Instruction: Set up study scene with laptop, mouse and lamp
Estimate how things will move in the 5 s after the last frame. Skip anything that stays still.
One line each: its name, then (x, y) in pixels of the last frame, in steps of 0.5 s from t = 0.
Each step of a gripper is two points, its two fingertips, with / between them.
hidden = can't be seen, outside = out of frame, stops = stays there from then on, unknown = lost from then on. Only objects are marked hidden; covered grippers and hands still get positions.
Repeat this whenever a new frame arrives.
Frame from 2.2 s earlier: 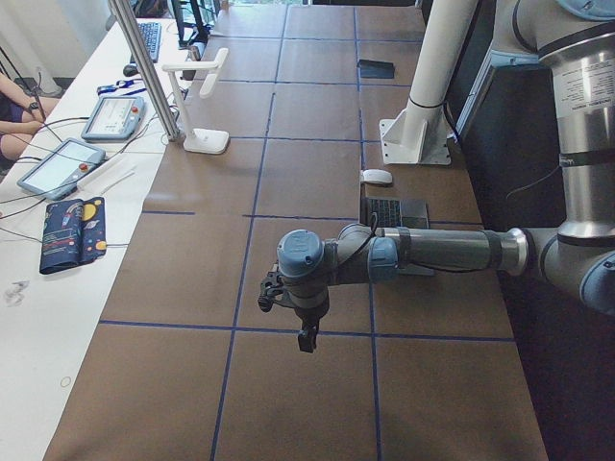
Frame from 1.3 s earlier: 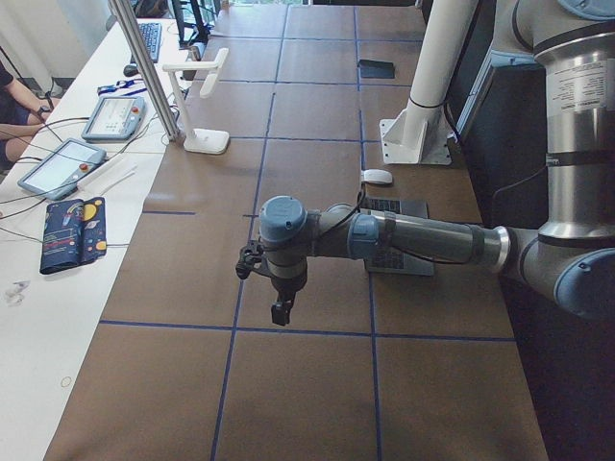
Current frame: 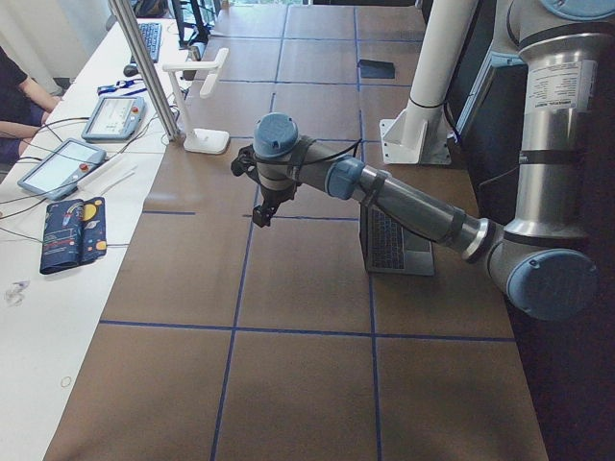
grey open laptop: (395, 235) (395, 235) (395, 235) (395, 235) (395, 235) (395, 235) (390, 234) (377, 230) (357, 224) (326, 215) (303, 198)
robot's left gripper: (269, 220)/(291, 197) (290, 184)/(316, 168) (322, 186)/(349, 178) (339, 185)/(367, 178) (347, 191)/(375, 184) (352, 196)/(370, 191) (354, 197)/(356, 197) (346, 192)/(348, 192) (329, 188)/(331, 188) (296, 177)/(298, 177) (268, 144)/(270, 144)

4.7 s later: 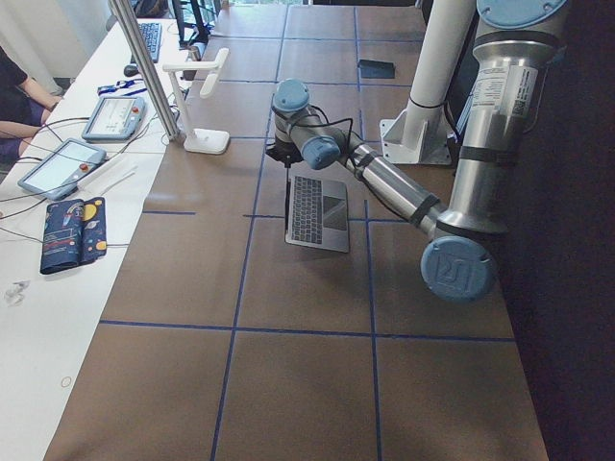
grey open laptop: (315, 212) (297, 191) (279, 170) (269, 162) (264, 160) stops
robot's left gripper: (287, 166)/(288, 167) (262, 136)/(263, 136) (251, 118)/(253, 118) (242, 113)/(243, 113) (240, 113)/(243, 113) (240, 108)/(252, 110) (249, 134)/(266, 137) (250, 172)/(278, 172) (256, 228)/(281, 215) (271, 268)/(286, 242) (270, 278)/(280, 248)
robot's right gripper: (334, 4)/outside (334, 4)/outside (334, 4)/outside (334, 4)/outside (334, 4)/outside (334, 4)/outside (334, 4)/outside (334, 4)/outside (333, 3)/outside (332, 3)/outside (329, 21)/(327, 15)

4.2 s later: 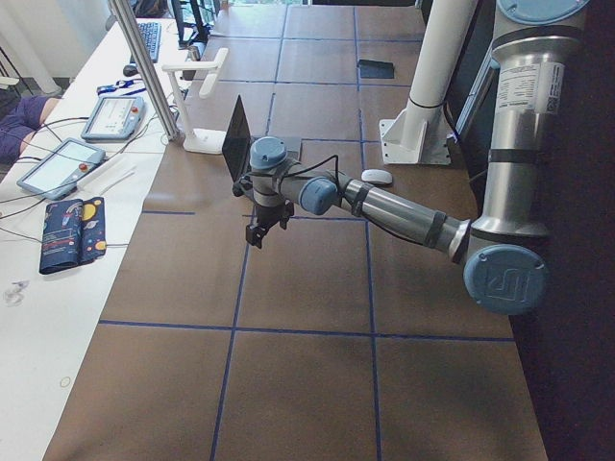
black mouse pad: (376, 69) (376, 69) (376, 69) (376, 69) (376, 69) (376, 69) (376, 69) (376, 69) (375, 69) (367, 71) (346, 81)
robot's left gripper: (261, 248)/(283, 230) (272, 275)/(284, 247) stops
robot's right gripper: (333, 2)/outside (331, 6)/outside (330, 30)/(329, 24) (340, 49)/(341, 43) (357, 60)/(357, 52) (366, 61)/(366, 53) (369, 67)/(369, 59) (369, 67)/(369, 61) (368, 65)/(368, 65) (364, 65)/(364, 65) (347, 67)/(347, 67)

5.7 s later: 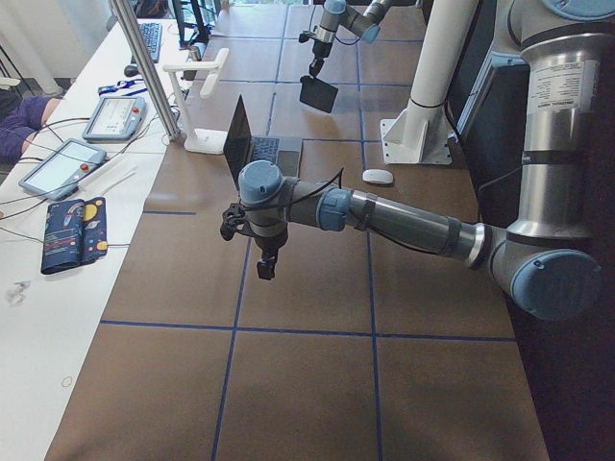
black mouse pad: (318, 94) (296, 106) (281, 116) (281, 120) stops
robot's left gripper: (271, 275)/(280, 245) (270, 275)/(280, 245) (270, 275)/(280, 245) (270, 275)/(280, 245) (266, 268)/(278, 239) (269, 246)/(285, 221) (291, 212)/(304, 189) (320, 181)/(330, 160) (355, 176)/(363, 158) (376, 174)/(381, 157) (376, 179)/(381, 162)
robot's right gripper: (314, 83)/(314, 83) (285, 100)/(285, 100) (272, 107)/(272, 107) (276, 108)/(278, 106) (284, 93)/(287, 83) (294, 69)/(293, 56) (303, 36)/(299, 24) (321, 1)/outside outside stops

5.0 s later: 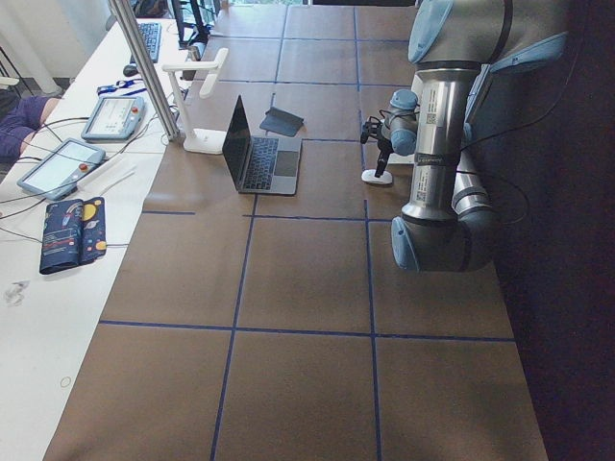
white computer mouse: (377, 177) (377, 177) (377, 177) (376, 173) (375, 168) (375, 163) (357, 141) (337, 123) (314, 113) (290, 104) (283, 111)
robot's left gripper: (376, 179)/(381, 162) (377, 181)/(381, 165) (377, 182)/(381, 166) (377, 184)/(381, 169) (377, 183)/(380, 172) (376, 172)/(379, 161) (361, 152)/(364, 141) (339, 129)/(342, 118) (313, 114)/(315, 104) (293, 111)/(295, 102) (286, 118)/(287, 108)

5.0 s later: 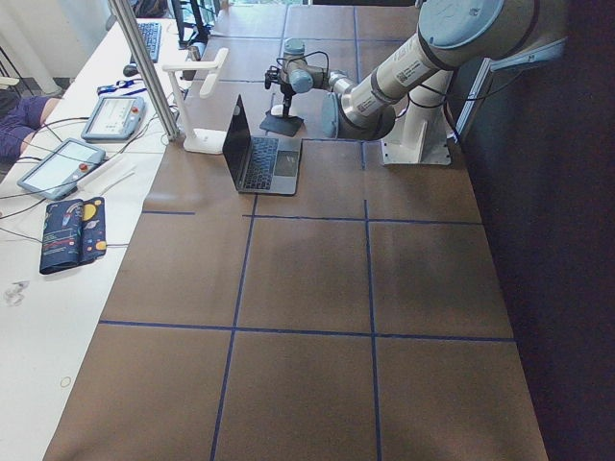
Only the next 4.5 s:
robot's left gripper: (286, 118)/(287, 108) (283, 120)/(286, 106) (286, 117)/(288, 101) (298, 130)/(302, 114) (307, 150)/(316, 134) (295, 186)/(307, 169) (279, 245)/(296, 225) (288, 314)/(301, 283) (294, 344)/(302, 309) (295, 345)/(303, 309)

